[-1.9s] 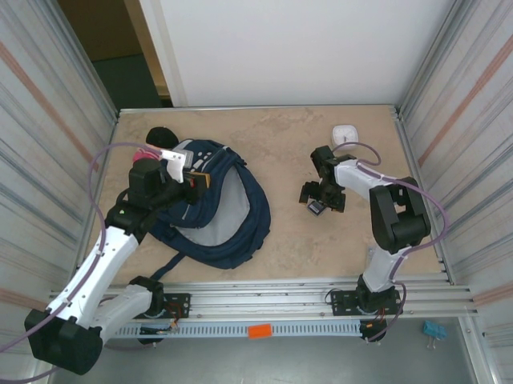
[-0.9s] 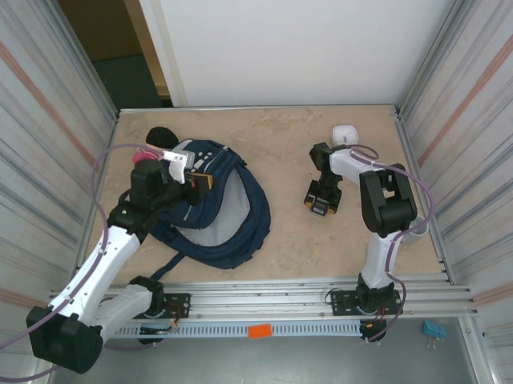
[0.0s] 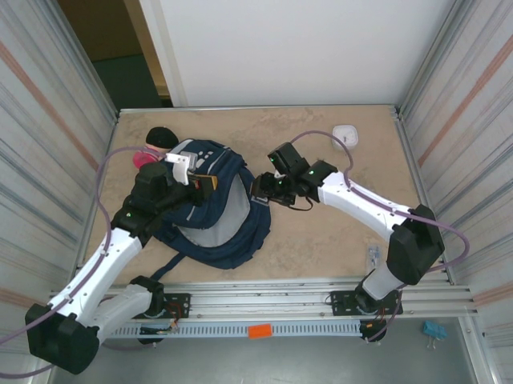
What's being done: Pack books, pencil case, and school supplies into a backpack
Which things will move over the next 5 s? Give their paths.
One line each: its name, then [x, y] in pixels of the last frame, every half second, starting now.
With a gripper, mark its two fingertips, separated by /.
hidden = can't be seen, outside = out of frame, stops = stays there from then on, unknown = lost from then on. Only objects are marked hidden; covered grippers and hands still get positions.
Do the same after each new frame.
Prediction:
navy blue backpack: [207, 205] [207, 205] [207, 205] [208, 202] [222, 203] [227, 205] [228, 206] [228, 206] [229, 204] stops
small black calculator: [261, 193] [234, 208] [234, 208] [235, 203] hidden hidden hidden hidden hidden hidden hidden
robot's left gripper: [215, 177]/[215, 177] [213, 177]/[213, 177] [213, 176]/[213, 176] [213, 175]/[214, 175] [235, 179]/[235, 180] [223, 185]/[239, 192] [200, 221]/[219, 220] [197, 232]/[212, 227] [210, 230]/[222, 228] [216, 232]/[226, 236] [222, 234]/[222, 234]
robot's right gripper: [255, 191]/[270, 195] [229, 192]/[249, 200] [250, 207]/[271, 213] [253, 199]/[255, 200] [264, 186]/[266, 186] [288, 194]/[302, 201] [276, 216]/[289, 223] [264, 215]/[276, 222] [274, 205]/[275, 206] [272, 190]/[272, 190] [271, 189]/[272, 189]

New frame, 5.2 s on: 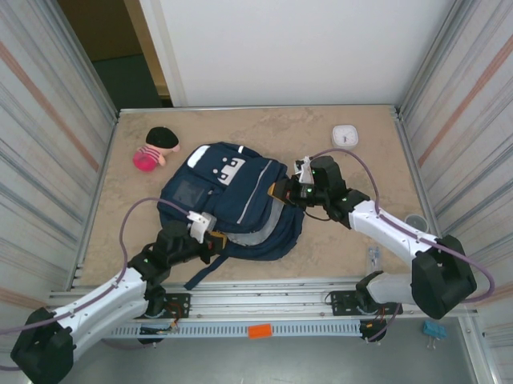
robot's left gripper: [226, 236]/[226, 236] [211, 229]/[223, 235] [211, 227]/[224, 234] [228, 233]/[228, 233] [223, 232]/[228, 237] [214, 229]/[227, 238] [227, 226]/[230, 229] [231, 231]/[232, 231] [241, 239]/[242, 239] [245, 242]/[245, 242] [267, 246]/[267, 247]
robot's right gripper: [270, 189]/[271, 190] [271, 189]/[272, 189] [271, 182]/[271, 182] [272, 181]/[272, 181] [272, 182]/[273, 182] [269, 177]/[269, 178] [267, 176]/[268, 177] [267, 176]/[267, 177] [273, 186]/[281, 192] [279, 216]/[282, 217] [277, 217]/[278, 217]

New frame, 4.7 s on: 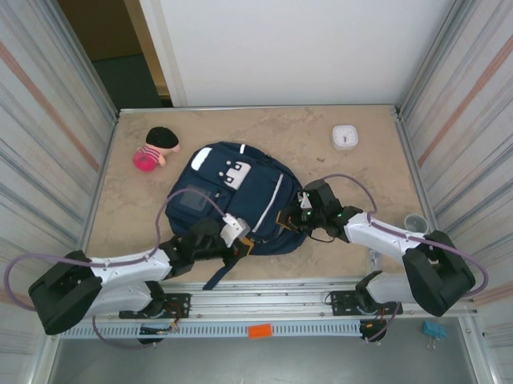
robot's left gripper: [254, 244]/[254, 244] [270, 244]/[274, 251] [251, 205]/[259, 232] [252, 216]/[255, 237] [257, 224]/[257, 225] [256, 222]/[257, 223] [258, 221]/[258, 222] [254, 219]/[255, 220] [224, 211]/[239, 217] [199, 239]/[215, 234] [201, 204]/[218, 195]
robot's right gripper: [277, 219]/[278, 219] [282, 212]/[282, 212] [286, 202]/[287, 202] [284, 199]/[284, 199] [288, 207]/[296, 208] [276, 230]/[290, 228] [276, 220]/[279, 220] [299, 211]/[300, 211] [297, 225]/[298, 225] [279, 242]/[279, 242] [247, 249]/[248, 249]

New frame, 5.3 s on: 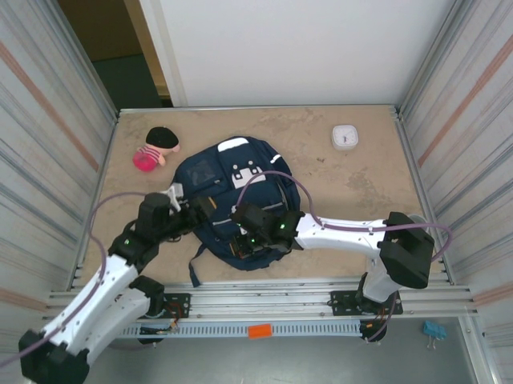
robot's left gripper: [202, 213]/[215, 204] [216, 232]/[221, 227] [203, 223]/[204, 223] [193, 208]/[207, 208] [232, 219]/[242, 238] [242, 225]/[242, 226] [243, 227]/[243, 228] [236, 223]/[237, 223] [241, 211]/[251, 231] [255, 215]/[262, 230] [252, 227]/[253, 228]
robot's right gripper: [234, 246]/[235, 246] [234, 247]/[234, 246] [266, 227]/[266, 227] [265, 231]/[265, 231] [262, 229]/[262, 229] [263, 228]/[263, 228] [257, 232]/[261, 231] [278, 215]/[279, 215] [277, 223]/[278, 223] [275, 225]/[275, 225] [285, 208]/[285, 208]

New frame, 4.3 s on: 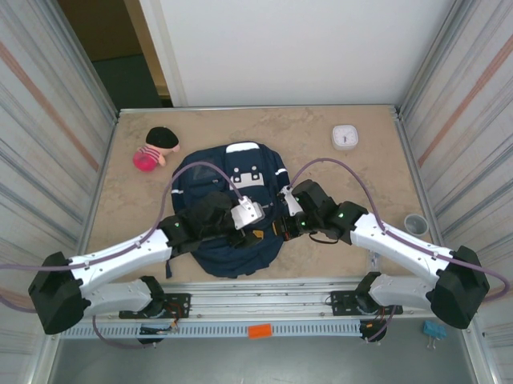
robot's left gripper: [252, 209]/[262, 231] [256, 221]/[257, 222] [250, 228]/[251, 229] [239, 214]/[249, 244] [205, 199]/[228, 223] [194, 201]/[220, 219] [197, 201]/[224, 215] [200, 200]/[227, 212] [199, 199]/[226, 209] [200, 199]/[227, 208] [235, 218]/[247, 241]
robot's right gripper: [275, 225]/[275, 225] [282, 212]/[282, 212] [286, 199]/[286, 199] [295, 181]/[307, 182] [266, 222]/[279, 220] [268, 230]/[283, 230] [327, 212]/[345, 219] [365, 221]/[380, 237] [376, 225]/[387, 243] [355, 225]/[367, 243] [332, 199]/[347, 211]

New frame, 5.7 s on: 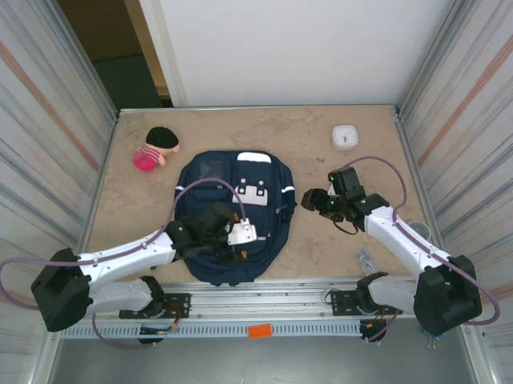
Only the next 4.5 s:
robot's left gripper: [239, 221]/[245, 250] [238, 230]/[241, 248] [230, 231]/[230, 232] [232, 231]/[233, 232] [233, 231]/[233, 231] [234, 230]/[234, 231] [233, 228]/[233, 229] [233, 228]/[233, 228] [230, 218]/[230, 219] [235, 208]/[243, 220]
robot's right gripper: [306, 200]/[321, 206] [298, 197]/[313, 202] [278, 207]/[290, 201] [262, 225]/[268, 210] [261, 224]/[261, 219] [264, 218]/[267, 204] [265, 222]/[266, 215] [261, 220]/[261, 214] [259, 216]/[260, 216] [259, 222]/[260, 221]

